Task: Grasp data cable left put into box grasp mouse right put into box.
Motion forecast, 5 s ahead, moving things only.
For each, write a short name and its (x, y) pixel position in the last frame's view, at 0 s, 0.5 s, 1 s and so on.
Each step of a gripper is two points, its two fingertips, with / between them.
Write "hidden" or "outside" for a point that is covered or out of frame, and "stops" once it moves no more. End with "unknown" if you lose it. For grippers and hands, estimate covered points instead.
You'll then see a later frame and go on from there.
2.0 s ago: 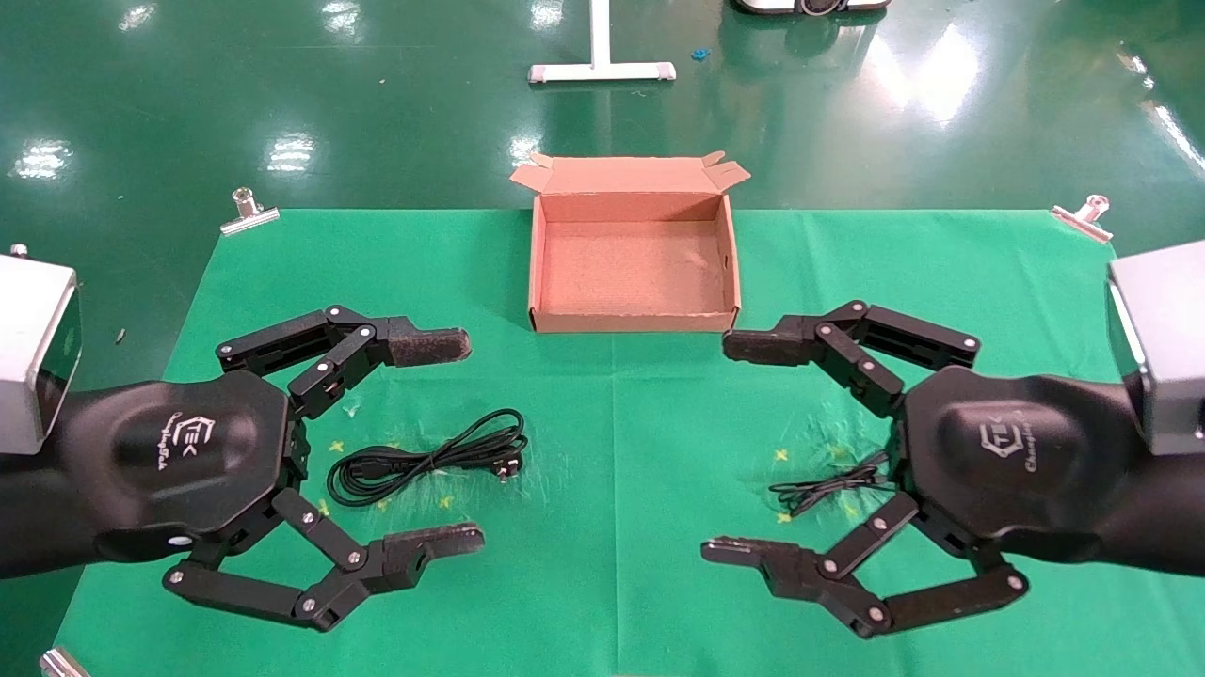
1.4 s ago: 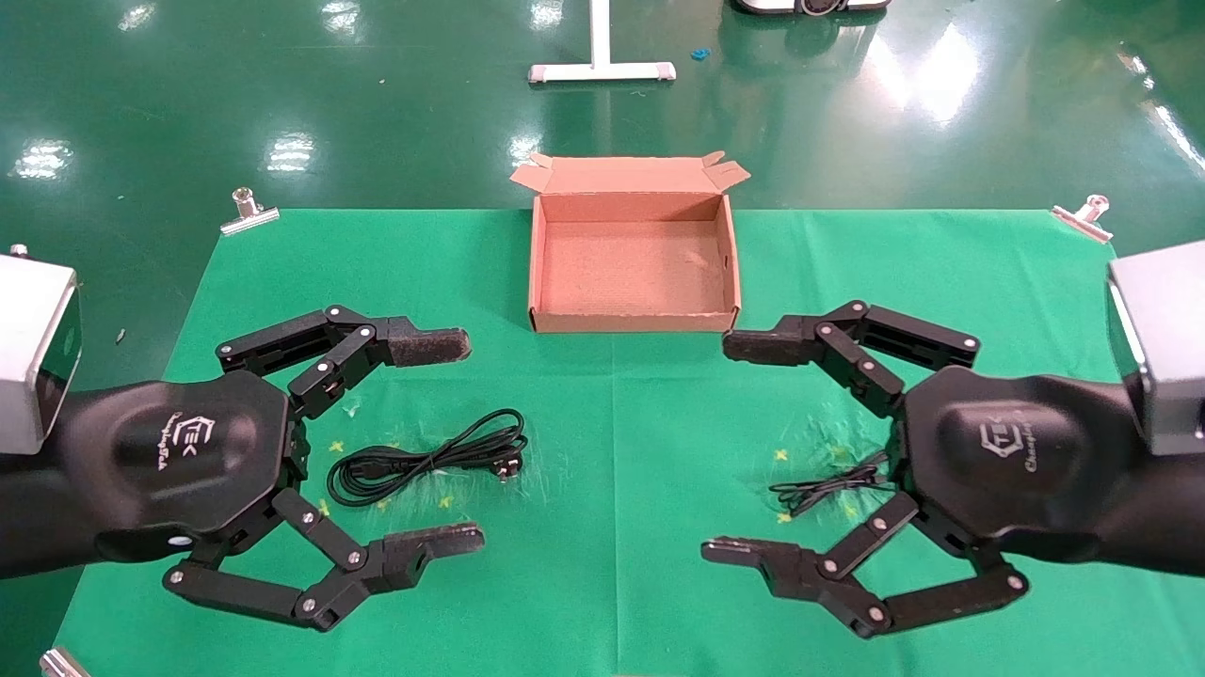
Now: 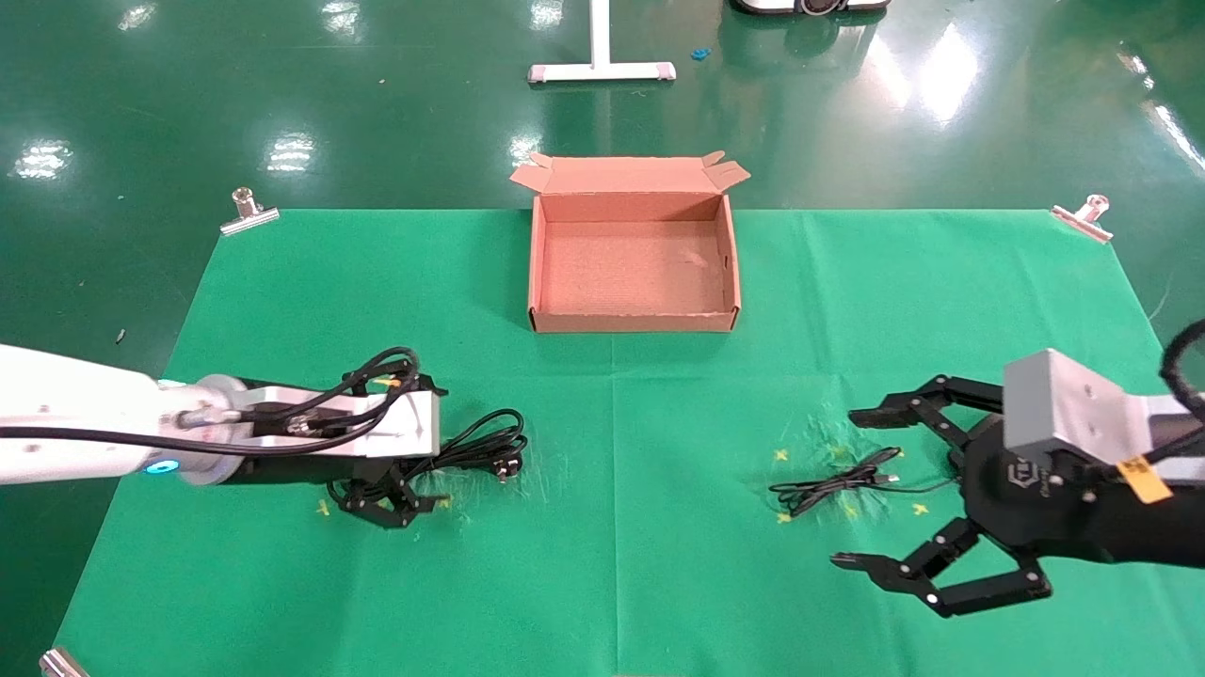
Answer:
black coiled data cable: (427, 459) (425, 442) (425, 442) (425, 442) (425, 442) (425, 442) (425, 428) (422, 410) (500, 323) (599, 218) (659, 244)
black wired mouse: (923, 472) (923, 472) (923, 472) (923, 472) (923, 472) (923, 472) (923, 472) (923, 469) (949, 437) (983, 397) (988, 314)
robot's left gripper: (431, 497)/(436, 417) (408, 450)/(403, 378) (413, 450)/(406, 378) (413, 450)/(406, 378) (413, 450)/(406, 378) (414, 448)/(407, 380) (417, 439)/(411, 390) (417, 423)/(415, 404) (440, 403)/(438, 392) (578, 260)/(577, 250) (644, 256)/(644, 246)
robot's right gripper: (852, 543)/(863, 436) (866, 550)/(879, 443) (876, 576)/(885, 474) (884, 549)/(897, 466) (837, 521)/(852, 446) (832, 520)/(846, 448) (829, 513)/(841, 454) (828, 497)/(833, 470) (839, 464)/(842, 457) (926, 345)/(928, 340) (1042, 235)/(1045, 230)

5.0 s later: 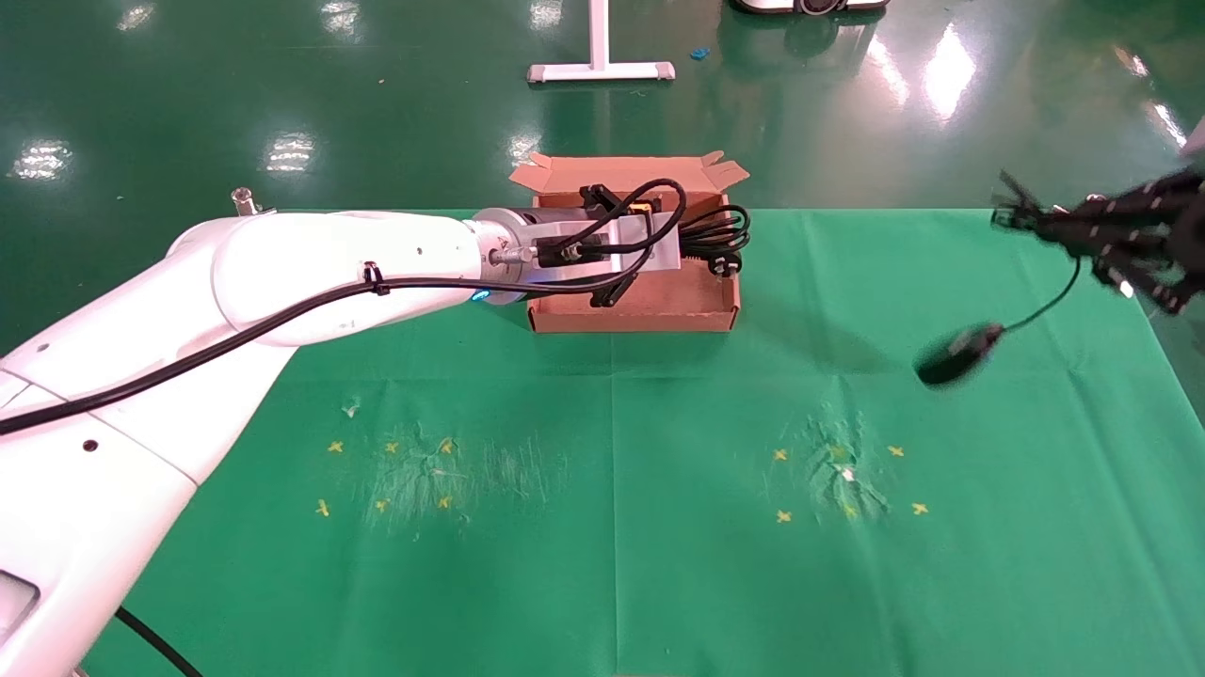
black coiled data cable: (659, 244) (636, 282) stops
black wired mouse: (988, 314) (1007, 269) (783, 241) (681, 243) (661, 266) (653, 277) stops
robot's left gripper: (644, 256)/(644, 246) (570, 240)/(568, 219) (371, 202)/(350, 152) (350, 215)/(315, 141) (346, 218)/(309, 139) (348, 219)/(311, 140) (348, 219)/(311, 140) (348, 219)/(311, 140) (348, 219)/(311, 140) (368, 270)/(332, 196) (424, 366)/(391, 295)
robot's right gripper: (1042, 235)/(1045, 230) (1025, 164)/(1029, 159) (822, 128)/(824, 123) (635, 164)/(637, 159) (654, 199)/(656, 193) (650, 211)/(656, 191) (643, 271)/(663, 222) (651, 331)/(683, 255) (678, 399)/(708, 298) (726, 501)/(742, 359) (737, 526)/(749, 373)

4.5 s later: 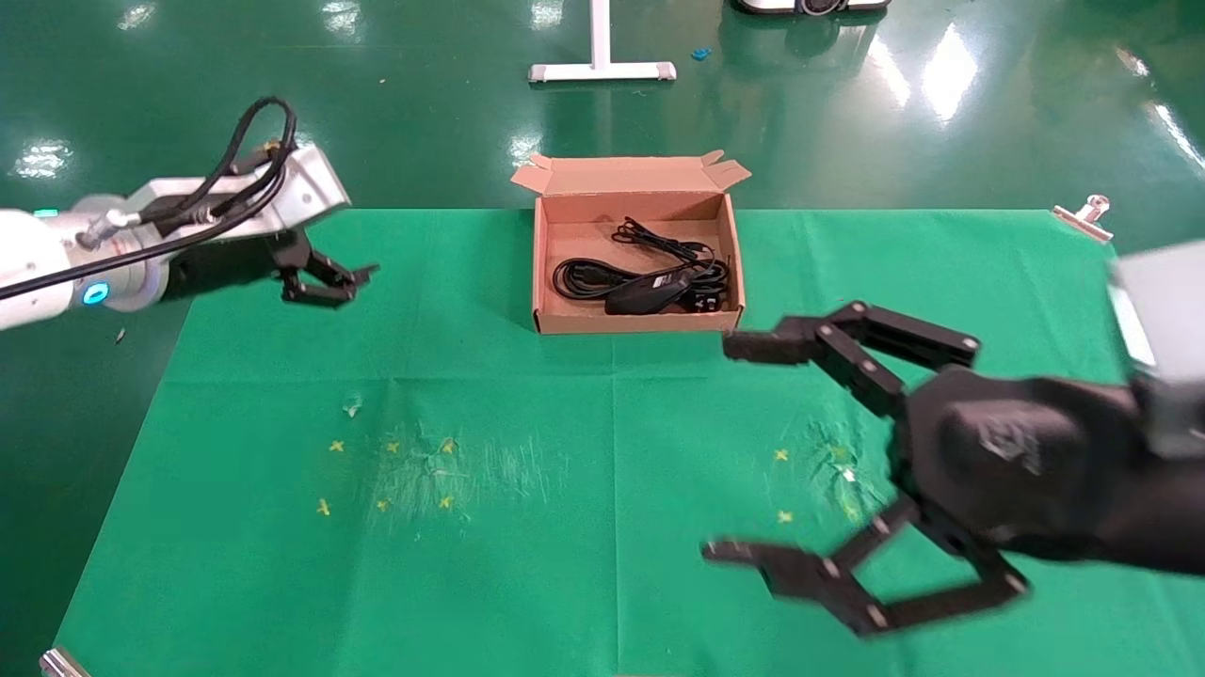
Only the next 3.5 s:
robot's left gripper: (368, 270)/(332, 196) (424, 366)/(391, 295) (476, 434)/(448, 353) (495, 487)/(475, 373) (450, 532)/(444, 369) (455, 529)/(448, 370) stops
robot's right gripper: (726, 501)/(742, 359) (737, 526)/(749, 373) stops

